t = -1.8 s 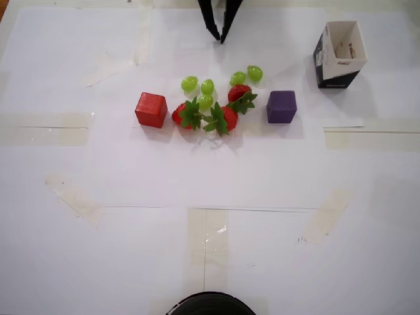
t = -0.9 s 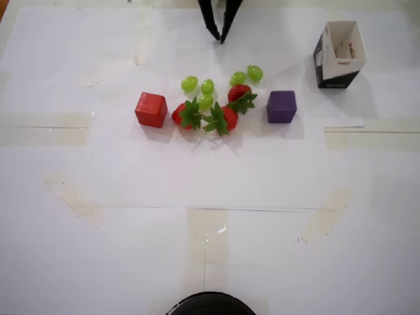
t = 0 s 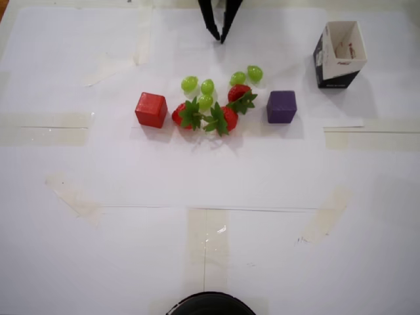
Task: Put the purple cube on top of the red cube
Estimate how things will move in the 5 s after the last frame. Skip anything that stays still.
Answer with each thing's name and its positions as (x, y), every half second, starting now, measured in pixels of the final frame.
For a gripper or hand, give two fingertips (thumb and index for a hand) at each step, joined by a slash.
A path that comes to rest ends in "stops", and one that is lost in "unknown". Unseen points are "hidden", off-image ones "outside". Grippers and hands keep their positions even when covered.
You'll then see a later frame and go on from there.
black robot gripper: (218, 39)/(222, 43) (218, 39)/(222, 43) (217, 33)/(220, 37) outside outside outside (310, 53)/(315, 56) (302, 80)/(306, 82) (262, 111)/(300, 103) (251, 108)/(296, 103) (257, 114)/(301, 108)

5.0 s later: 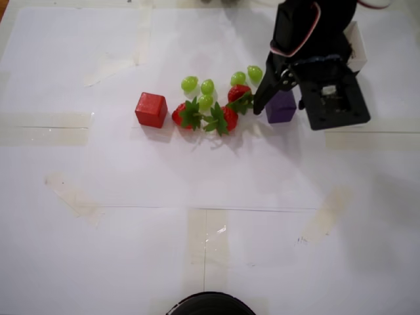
purple cube: (281, 106) (281, 106) (278, 95) (267, 74) (213, 39) (156, 49) (139, 75) (144, 91) (146, 96) stops
black robot gripper: (257, 114)/(301, 108) (264, 110)/(295, 105) (261, 98)/(292, 93) (249, 79)/(282, 74) (193, 46)/(230, 43) (139, 55)/(175, 55) (122, 80)/(157, 80) (128, 93)/(161, 95) (130, 99)/(162, 100) (106, 100)/(163, 103) (98, 94)/(173, 101)

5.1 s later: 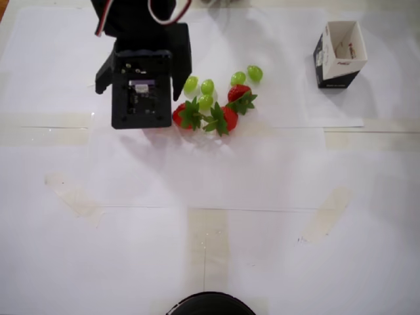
purple cube: (146, 96) (146, 96) (146, 96) (146, 96) (151, 98) (173, 103) (195, 109) (164, 88) (151, 80) stops
red cube: (150, 110) (150, 110) (150, 110) (150, 110) (156, 113) (184, 132) (211, 151) (222, 158) stops
black robot gripper: (99, 93)/(175, 100) (104, 62)/(186, 74) outside outside outside outside (236, 0)/(241, 3) (238, 6)/(243, 10) (235, 9)/(240, 13) outside outside
human hand: outside outside outside outside outside outside (202, 98)/(200, 130) (169, 73)/(140, 102) outside outside outside

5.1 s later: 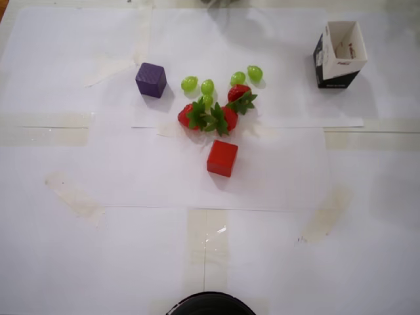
purple cube: (151, 80) (151, 80) (151, 80) (151, 80) (151, 81) (151, 81) (157, 82) (180, 89) (202, 97) (222, 116) (230, 134)
black robot gripper: outside (159, 45)/(170, 46) (126, 56)/(169, 61) (118, 70)/(168, 77) (124, 81)/(167, 87) (136, 83)/(164, 88) (141, 85)/(171, 89) (162, 96)/(195, 97) (182, 107)/(219, 106) (202, 126)/(238, 122) (210, 143)/(246, 138)

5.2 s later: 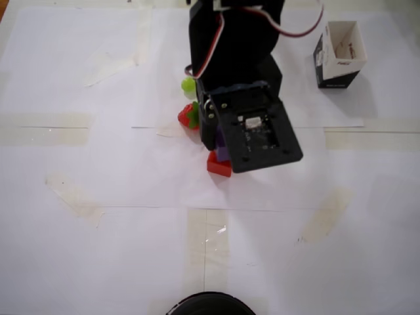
purple cube: (230, 141) (229, 147) (225, 152) stops
black robot gripper: (211, 149)/(245, 144) (210, 155)/(244, 150) (205, 159)/(241, 154) (181, 160)/(250, 154) (192, 145)/(265, 136) (212, 125)/(282, 115) outside outside (214, 48)/(218, 51) (217, 49)/(221, 53) (217, 46)/(221, 50)

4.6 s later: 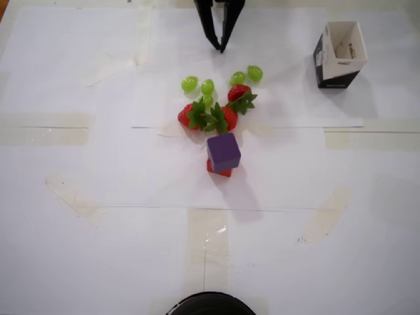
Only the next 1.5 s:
black robot gripper: (218, 49)/(222, 53) (217, 45)/(221, 49) (216, 42)/(220, 45) (216, 40)/(220, 43)

